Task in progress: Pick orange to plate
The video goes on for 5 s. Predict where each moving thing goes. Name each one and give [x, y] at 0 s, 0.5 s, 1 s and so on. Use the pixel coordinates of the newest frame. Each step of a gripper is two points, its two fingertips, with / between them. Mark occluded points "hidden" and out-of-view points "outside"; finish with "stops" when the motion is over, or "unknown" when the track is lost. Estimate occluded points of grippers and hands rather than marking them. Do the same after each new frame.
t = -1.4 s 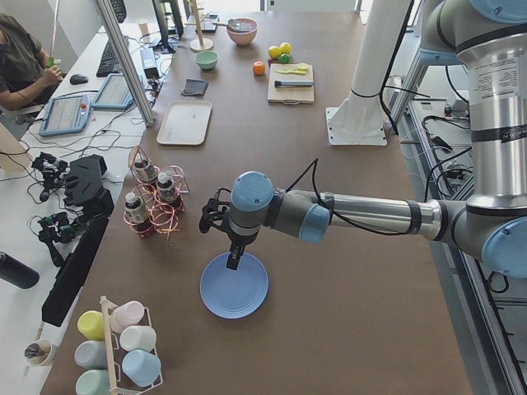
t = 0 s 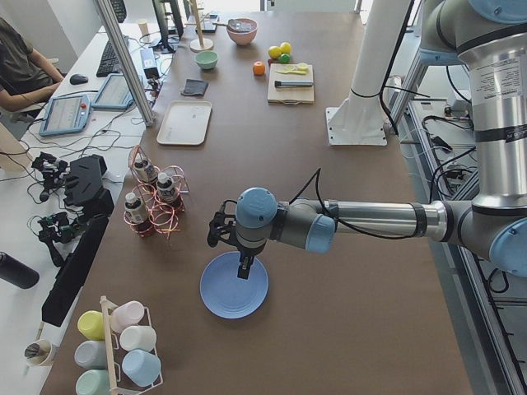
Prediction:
robot's left gripper: [244, 272]/[251, 243] [248, 272]/[255, 244] [250, 268]/[258, 240] [258, 268]/[265, 240] [261, 269]/[267, 241] [261, 272]/[267, 244] [240, 289]/[248, 261] [212, 313]/[223, 285] [211, 320]/[223, 294] [214, 324]/[224, 300] [216, 326]/[225, 303]
robot's right gripper: [274, 8]/[270, 3] [274, 8]/[271, 3] [275, 9]/[271, 4] [275, 9]/[272, 4] [275, 9]/[272, 4] [275, 10]/[272, 5] [274, 12]/[271, 7] [271, 16]/[268, 11] [270, 18]/[267, 13] stops

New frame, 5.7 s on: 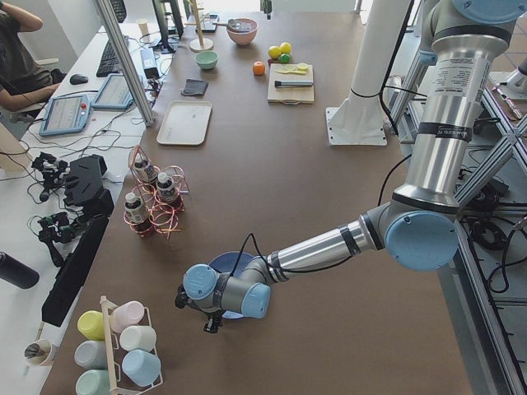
blue plate: [234, 285] [229, 268] [224, 251] [231, 209] [243, 167] [252, 149] [261, 132] [266, 122] stops
robot's left gripper: [219, 326]/[226, 307] [222, 319]/[224, 314] [216, 294]/[217, 292] [219, 232]/[219, 231] [243, 176]/[243, 175] [258, 146]/[258, 145] [265, 139]/[265, 138] [266, 140]/[266, 139] [265, 147]/[266, 133] stops
robot's right gripper: [270, 21]/[267, 16] [270, 21]/[267, 16] [270, 21]/[267, 16] [269, 23]/[266, 18] [267, 33]/[264, 28] [264, 47]/[262, 42] [262, 60]/[261, 54] [263, 69]/[261, 62] [264, 72]/[262, 64] stops

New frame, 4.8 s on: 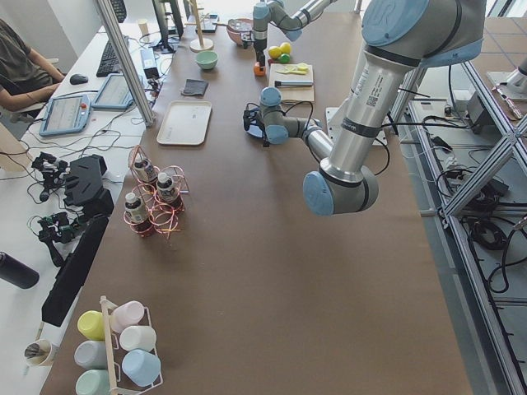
orange: [259, 68] [259, 68] [260, 74] [263, 91] [266, 104] [266, 112] [267, 120] stops
robot's left gripper: [264, 147]/[264, 134] [264, 148]/[264, 134] [261, 148]/[261, 133] [242, 168]/[245, 153] [225, 191]/[230, 174] [225, 195]/[230, 177] [226, 195]/[231, 176] [224, 194]/[229, 176] [213, 210]/[221, 190] [199, 237]/[211, 212] [203, 256]/[217, 229]
robot's right gripper: [261, 72]/[258, 63] [261, 74]/[258, 66] [258, 72]/[256, 65] [261, 89]/[260, 82] [266, 115]/[266, 106] [268, 124]/[268, 115] [267, 126]/[268, 115] [263, 110]/[264, 100] [253, 68]/[253, 59] [256, 28]/[252, 20] [263, 5]/outside

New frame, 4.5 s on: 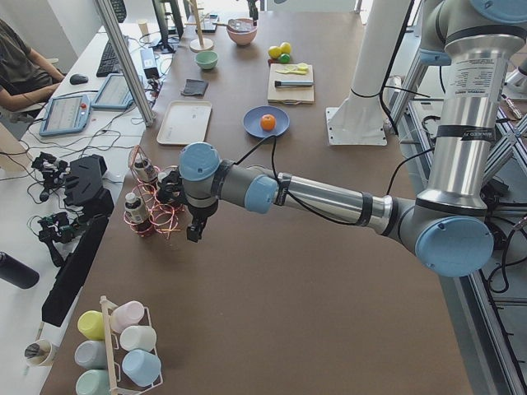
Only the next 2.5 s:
robot's left gripper: [199, 237]/[211, 212] [203, 256]/[217, 229] [207, 262]/[220, 235] [222, 272]/[234, 244] [234, 283]/[246, 255] [235, 285]/[246, 257]
robot's right gripper: [256, 28]/[252, 20] [263, 5]/outside outside stops

